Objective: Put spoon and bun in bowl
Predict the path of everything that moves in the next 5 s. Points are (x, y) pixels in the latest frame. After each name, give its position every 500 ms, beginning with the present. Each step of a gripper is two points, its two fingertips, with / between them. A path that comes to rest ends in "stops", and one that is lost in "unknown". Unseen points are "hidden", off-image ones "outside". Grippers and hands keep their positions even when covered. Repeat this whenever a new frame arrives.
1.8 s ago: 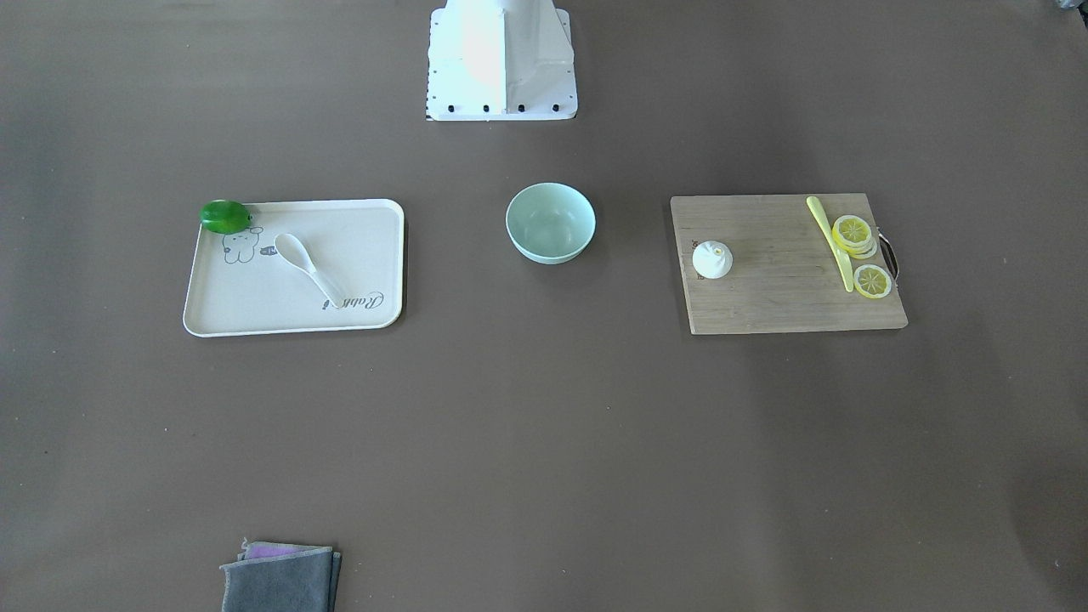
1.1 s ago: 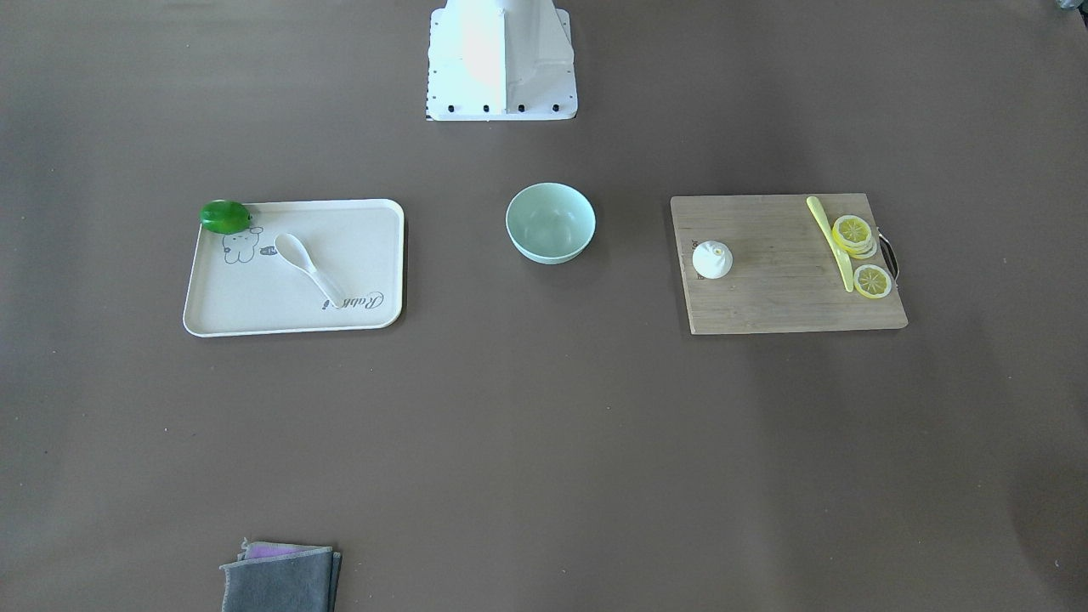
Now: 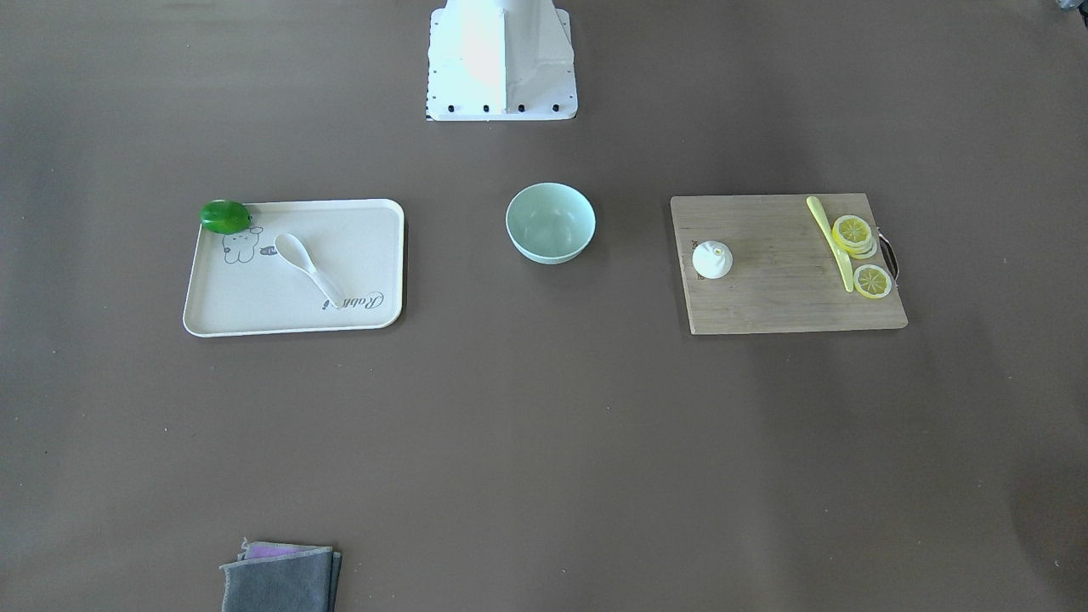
robot's right gripper: outside outside (118, 254)/(55, 276) (261, 251)/(205, 279) (315, 241)/(265, 269) (330, 243)/(288, 267) (338, 251)/(299, 273) (334, 258)/(305, 275) (326, 264)/(314, 271) (315, 269)/(312, 271) (314, 273)/(310, 274)

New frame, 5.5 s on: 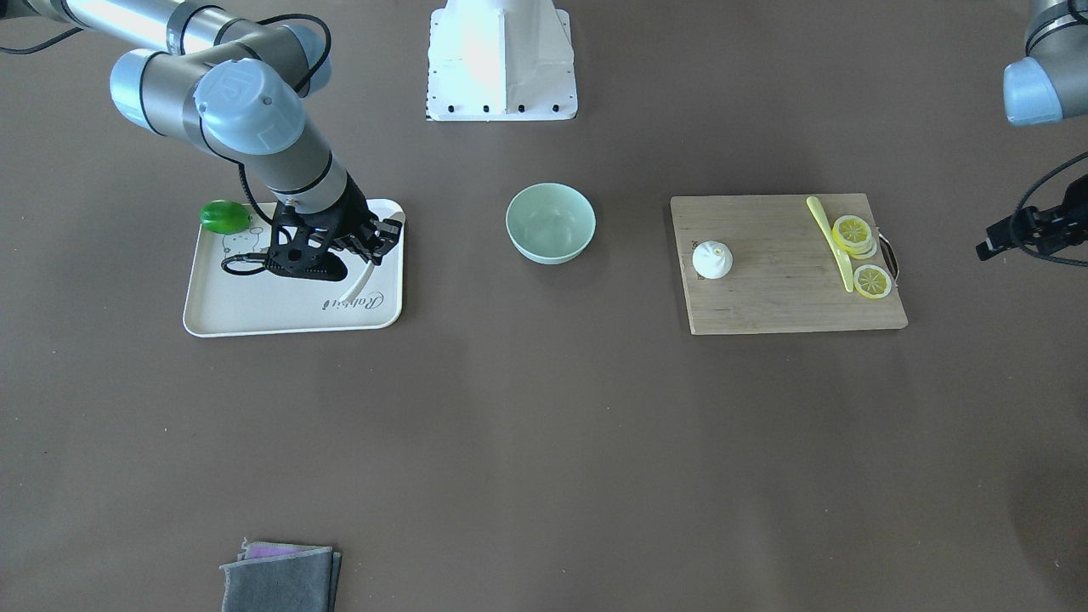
white ceramic spoon: (372, 250) (432, 237) (491, 224) (523, 221) (530, 228) (536, 233) stops
white steamed bun: (712, 258) (712, 258) (712, 258) (712, 258) (712, 258) (705, 258) (682, 258) (635, 245) (578, 224) (549, 214) (548, 214)
robot's left gripper: (1059, 254)/(999, 256) (912, 281)/(854, 288) (844, 278)/(788, 287) (807, 272)/(751, 282) (767, 250)/(713, 261) (738, 242)/(692, 251) (698, 246)/(685, 249) (610, 208)/(602, 211) (563, 179)/(552, 182) (633, 200)/(581, 213) (777, 257)/(719, 261)
robot's right gripper: (380, 260)/(376, 259) (465, 229)/(461, 228) (514, 217)/(511, 216) (531, 225)/(525, 223) (543, 239)/(499, 219) (508, 252)/(459, 228) (463, 246)/(413, 224) (420, 241)/(369, 221) (402, 241)/(350, 222) (375, 249)/(321, 231) (292, 265)/(234, 252)

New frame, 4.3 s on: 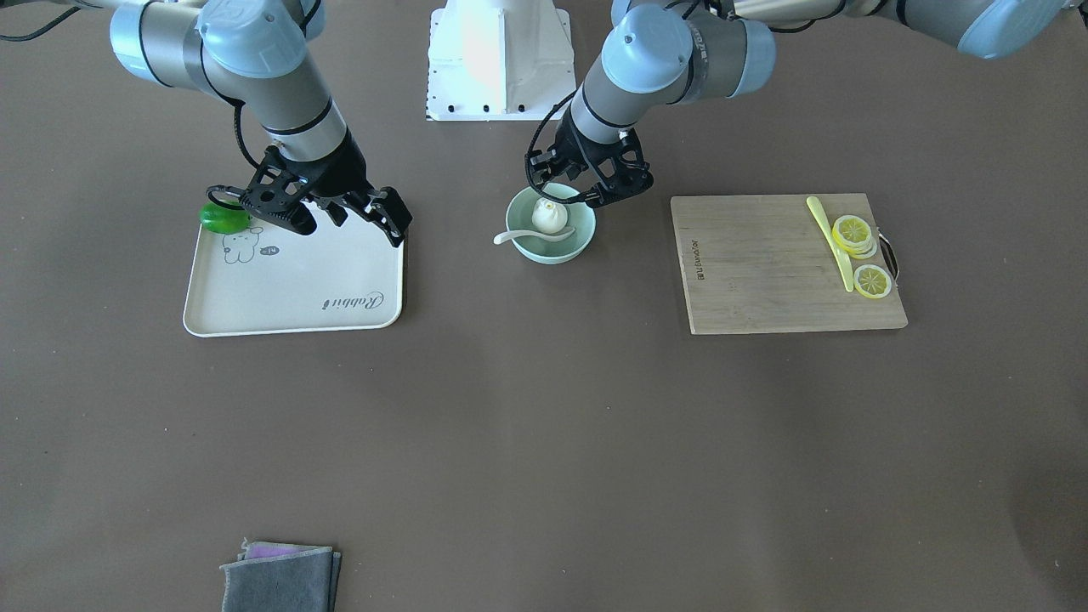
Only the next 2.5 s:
robot's left gripper: (585, 180)/(550, 191) (694, 231)/(639, 241) (865, 272)/(805, 271) (1035, 272)/(966, 264) outside outside
robot's right gripper: (394, 244)/(342, 225) (344, 257)/(288, 241) (223, 270)/(162, 260) (54, 278)/outside outside outside

